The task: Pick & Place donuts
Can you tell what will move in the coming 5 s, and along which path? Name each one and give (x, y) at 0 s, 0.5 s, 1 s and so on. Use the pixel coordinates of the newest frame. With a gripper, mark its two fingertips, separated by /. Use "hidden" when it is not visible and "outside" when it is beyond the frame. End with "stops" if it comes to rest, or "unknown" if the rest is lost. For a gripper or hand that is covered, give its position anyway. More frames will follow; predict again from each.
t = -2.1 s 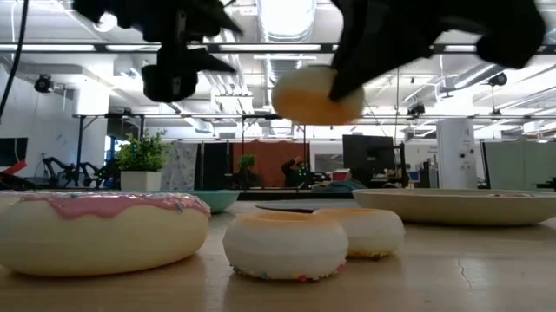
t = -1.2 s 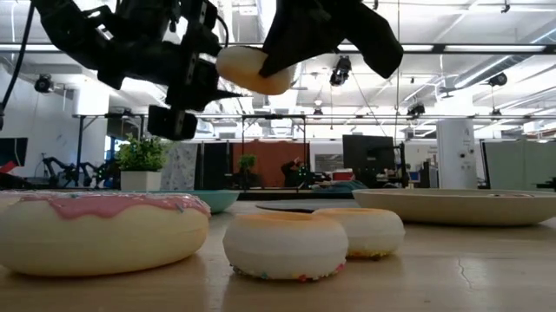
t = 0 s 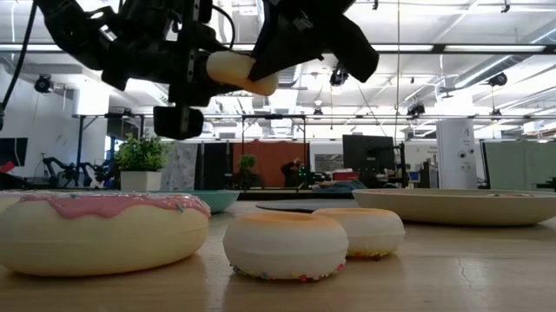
chocolate-striped donut: (242, 73) (221, 119) (203, 148) (184, 177) (178, 196) (178, 196) (182, 195) (199, 196) (220, 195) (231, 196) (229, 196)
teal plate: (164, 202) (164, 202) (163, 202) (161, 202) (161, 202) (161, 202) (164, 202) (178, 202) (189, 202) stops
robot's left gripper: (241, 85)/(245, 61) (221, 120)/(222, 117) (185, 171)/(187, 166) (177, 190)/(186, 176) (172, 169)/(180, 164) (140, 183)/(146, 181) (151, 195)/(157, 193) (174, 183)/(180, 180) (178, 196)/(184, 195) (171, 183)/(175, 182) (127, 195)/(131, 195)
robot's right gripper: (251, 76)/(250, 75) (278, 90)/(271, 78) (311, 95)/(303, 83) (311, 95)/(304, 83) (313, 97)/(306, 85) (333, 92)/(326, 80) (334, 93)/(327, 81) (339, 95)/(333, 84) (343, 98)/(336, 86) (345, 99)/(338, 88) (352, 108)/(344, 95)

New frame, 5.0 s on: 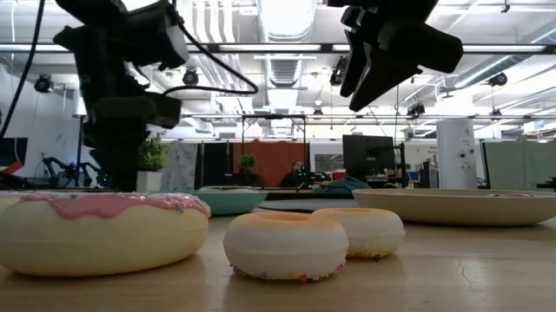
chocolate-striped donut: (229, 196) (215, 196) (215, 196) (215, 196) (215, 196) (215, 196) (215, 196) (215, 196) (217, 196) stops
teal plate: (192, 202) (177, 202) (177, 202) (177, 202) (177, 202) (177, 202) (177, 202) (177, 202) (179, 202) stops
pale pink striped donut: (26, 217) (26, 217) (26, 217) (26, 217) (31, 200) (45, 160) (80, 157) (129, 178) (164, 188) stops
robot's left gripper: (127, 195)/(131, 195) (177, 132)/(181, 121) (93, 103)/(88, 77) outside outside outside (131, 155)/(132, 155) (157, 178)/(157, 178) (167, 176)/(169, 176) (162, 179)/(166, 182) (167, 155)/(172, 157)
robot's right gripper: (352, 108)/(344, 95) (359, 91)/(352, 82) (405, 65)/(393, 76) (396, 93)/(381, 96) (406, 98)/(390, 99) (407, 100)/(391, 100) (400, 99)/(387, 98) (397, 99)/(387, 98) (399, 100)/(388, 99) stops

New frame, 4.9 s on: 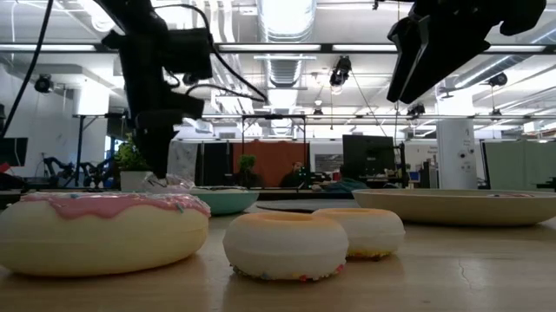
pink frosted donut with sprinkles: (101, 234) (101, 234) (101, 234) (108, 227) (127, 209) (145, 190) (162, 183) (166, 188) stops
robot's left gripper: (159, 171)/(163, 174) (172, 97)/(165, 73) (153, 154)/(137, 131) (140, 227)/(125, 226) (147, 227)/(145, 228) (163, 124)/(163, 124) (161, 185)/(162, 185) (172, 131)/(177, 126) (182, 102)/(185, 77) (174, 121)/(173, 103) (171, 120)/(169, 102)
robot's right gripper: (402, 102)/(390, 100) (409, 107)/(396, 103) (416, 105)/(400, 101) (422, 99)/(404, 96) (425, 99)/(407, 95) (419, 84)/(405, 81) (433, 98)/(418, 95) (433, 81)/(411, 87) (453, 95)/(399, 110) (418, 161)/(347, 146) (407, 226)/(357, 205)

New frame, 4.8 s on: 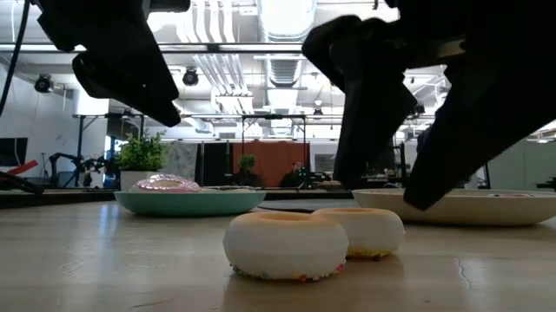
small yellow-iced donut: (357, 233) (354, 206) (352, 179) hidden hidden hidden hidden hidden hidden (325, 16) (380, 69)
robot's left gripper: (171, 121)/(170, 102) (171, 121)/(168, 103) (173, 118)/(170, 98) outside outside outside outside outside outside outside (373, 77)/(373, 76)
robot's right gripper: (404, 199)/(345, 179) (410, 247)/(367, 226) (356, 168)/(356, 168) outside outside outside outside outside outside outside outside/(416, 6)

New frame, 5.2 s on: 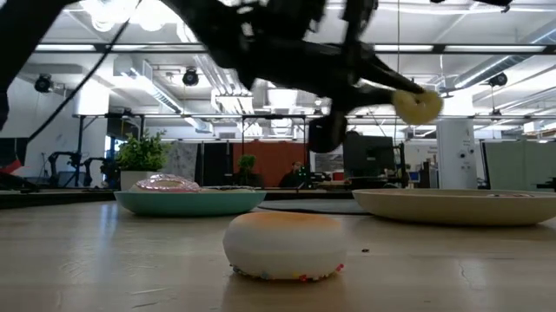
small yellow-iced donut: (417, 104) (408, 167) (403, 194) (402, 198) (401, 199) (401, 199) (401, 199) hidden hidden (401, 199) (401, 199)
small white donut with sprinkles: (286, 246) (286, 246) (286, 246) (286, 246) (286, 246) (286, 246) (286, 246) (286, 246) (287, 242) (287, 239) (293, 210)
robot's left gripper: (418, 96)/(418, 96) (421, 171)/(422, 171) (400, 191)/(405, 188) (384, 171)/(398, 164) (361, 117)/(366, 108) (243, 133)/(235, 119) (163, 138)/(148, 127) (142, 98)/(130, 83) (129, 104)/(119, 90) (135, 100)/(127, 85) (136, 100)/(128, 85)
robot's right gripper: outside/(432, 0) outside outside outside outside outside/(486, 26) (506, 79)/(422, 95) (360, 199)/(314, 178) (351, 262)/(313, 222) (319, 215)/(296, 187) (294, 238)/(286, 221)

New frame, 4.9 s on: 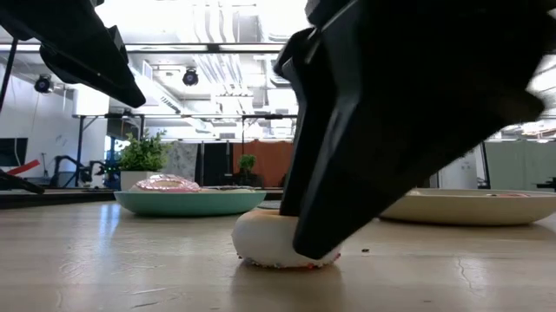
small white donut with sprinkles: (287, 238) (316, 99) hidden hidden hidden hidden hidden hidden hidden hidden hidden
robot's left gripper: (136, 100)/(128, 85) (140, 96)/(132, 79) outside outside outside outside outside outside outside outside outside
robot's right gripper: (306, 243)/(292, 221) (275, 137)/(275, 137) outside outside outside outside outside outside outside outside outside

